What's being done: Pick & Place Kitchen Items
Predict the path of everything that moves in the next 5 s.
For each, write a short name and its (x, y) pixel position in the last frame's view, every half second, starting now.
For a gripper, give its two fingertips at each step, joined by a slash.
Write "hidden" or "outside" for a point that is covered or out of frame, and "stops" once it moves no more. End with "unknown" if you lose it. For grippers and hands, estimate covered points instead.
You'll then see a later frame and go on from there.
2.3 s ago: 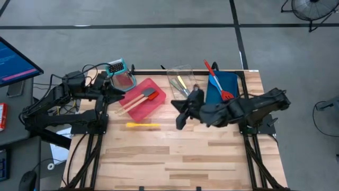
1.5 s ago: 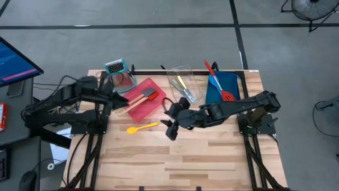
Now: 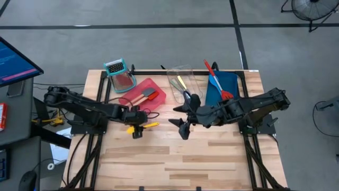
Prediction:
yellow spoon: (141, 127) (141, 127) (143, 126) (147, 124) (142, 118) (138, 113) (141, 114) (145, 114) (148, 114) (152, 112) (157, 107)
robot's left gripper: (144, 121)/(145, 128) (145, 126)/(146, 132) (145, 129)/(145, 129) (149, 127)/(149, 128) (145, 115)/(145, 115) (135, 108)/(135, 108) (142, 112)/(142, 112) (145, 112)/(145, 113) (147, 111)/(146, 111) stops
robot's right gripper: (169, 120)/(173, 109) (169, 121)/(174, 111) (169, 121)/(174, 111) (172, 126)/(176, 115) (170, 124)/(175, 113) (159, 113)/(161, 102) (148, 112)/(150, 100) (146, 114)/(147, 103) (146, 108)/(146, 102) (146, 106)/(146, 105) (152, 103)/(152, 102)

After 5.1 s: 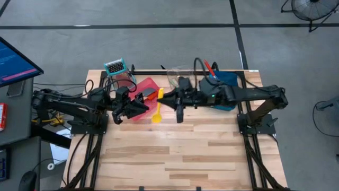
yellow spoon: (158, 107) (185, 98) (208, 91) (211, 89) (197, 80) (196, 81) (211, 102) (217, 104) (216, 80) (216, 90) (217, 93)
robot's left gripper: (147, 108)/(145, 110) (139, 106)/(136, 108) (140, 101)/(137, 104) (140, 100)/(137, 103) (134, 85)/(131, 87) (133, 78)/(131, 80) (131, 66)/(129, 68) (130, 63)/(129, 65) stops
robot's right gripper: (157, 100)/(157, 99) (194, 81)/(195, 80) (207, 80)/(208, 80) (209, 79)/(210, 78) (193, 74)/(194, 73) (193, 68)/(193, 67) (223, 108)/(221, 105) (195, 94)/(194, 92) (218, 68)/(219, 67) (212, 79)/(212, 79) (213, 84)/(214, 84)

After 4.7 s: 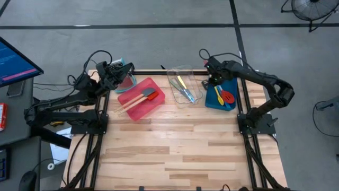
robot's left gripper: (132, 64)/(130, 66) (132, 64)/(131, 66) (133, 66)/(132, 67) (124, 68)/(124, 68) (126, 74)/(126, 74) (122, 70)/(122, 70) (124, 88)/(124, 88) (120, 97)/(120, 97) (127, 102)/(127, 102) (130, 105)/(130, 105) (130, 105)/(130, 105)
robot's right gripper: (213, 83)/(214, 82) (212, 83)/(214, 83) (211, 84)/(215, 82) (205, 56)/(210, 52) (229, 61)/(229, 60) (228, 74)/(228, 74) (229, 77)/(229, 77) (229, 82)/(229, 82) (224, 88)/(224, 88) (219, 93)/(219, 93) (218, 93)/(218, 93)

